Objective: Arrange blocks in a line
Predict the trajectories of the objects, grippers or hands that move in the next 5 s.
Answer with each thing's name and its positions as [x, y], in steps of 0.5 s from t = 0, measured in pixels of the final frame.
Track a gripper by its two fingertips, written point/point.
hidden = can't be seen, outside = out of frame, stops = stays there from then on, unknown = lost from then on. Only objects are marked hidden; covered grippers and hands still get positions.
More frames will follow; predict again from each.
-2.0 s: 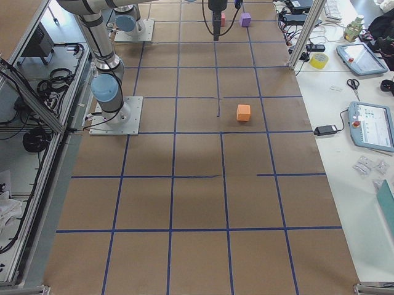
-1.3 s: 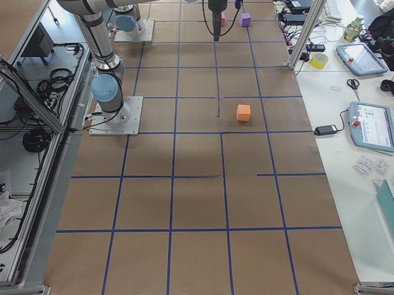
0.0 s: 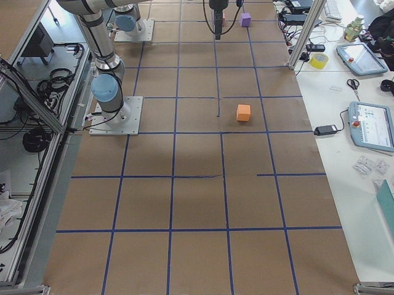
robot's right gripper: [218, 27]/[218, 39] [219, 32]/[219, 44] [229, 34]/[230, 46] [228, 41]/[228, 54] [228, 44]/[227, 56] [227, 44]/[227, 56] [226, 42]/[226, 54] [229, 44]/[230, 56] [240, 45]/[241, 57] [247, 53]/[248, 65] [245, 48]/[246, 60]

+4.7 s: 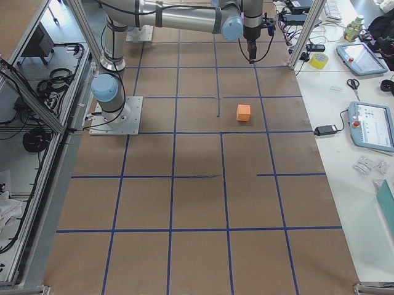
robot's right gripper: [250, 51]/[251, 63] [237, 43]/[238, 55] [219, 37]/[221, 50] [215, 29]/[217, 42] [216, 27]/[217, 39] [216, 28]/[217, 40] [216, 28]/[217, 40] [216, 30]/[217, 42] [216, 30]/[217, 42] [218, 32]/[218, 44] [220, 32]/[221, 44]

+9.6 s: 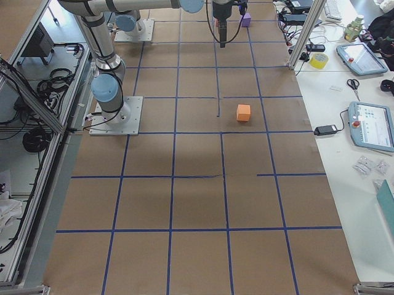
robot's right gripper: [222, 35]/[223, 47] [222, 35]/[223, 47] [222, 35]/[223, 47] [222, 35]/[223, 47] [222, 35]/[223, 47] [222, 35]/[223, 47] [226, 37]/[227, 49] [240, 53]/[241, 66] [252, 73]/[254, 86] [252, 91]/[253, 104] [246, 99]/[247, 112]

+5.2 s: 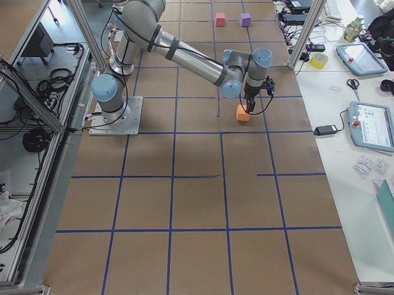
orange block: [243, 112] [243, 112] [243, 112] [243, 112] [246, 106] [249, 96] [246, 72] [244, 65] [242, 62] stops
robot's right gripper: [245, 101]/[246, 114] [243, 103]/[244, 116] [244, 106]/[244, 117] [244, 108]/[245, 116] [245, 108]/[245, 115] [249, 94]/[251, 102] [247, 69]/[247, 76] [245, 53]/[246, 60] [242, 54]/[243, 60] [241, 55]/[242, 61] [240, 55]/[241, 63]

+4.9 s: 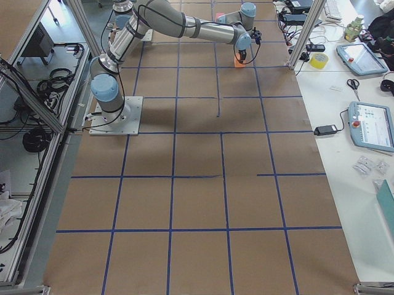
orange block: [239, 60] [239, 60] [239, 60] [239, 60] [239, 60] [239, 60] [239, 60] [239, 60] [239, 60] [240, 59] [242, 45]
robot's left gripper: outside outside outside outside [232, 13]/[234, 19] [240, 33]/[243, 40] [242, 44]/[244, 52] [241, 50]/[243, 58] [241, 53]/[243, 61] [243, 56]/[244, 62] [245, 50]/[247, 55]
robot's right gripper: [240, 56]/[241, 62] [241, 52]/[242, 62] [245, 45]/[246, 55] [236, 45]/[237, 57] [228, 43]/[229, 55] [227, 38]/[228, 50] stops

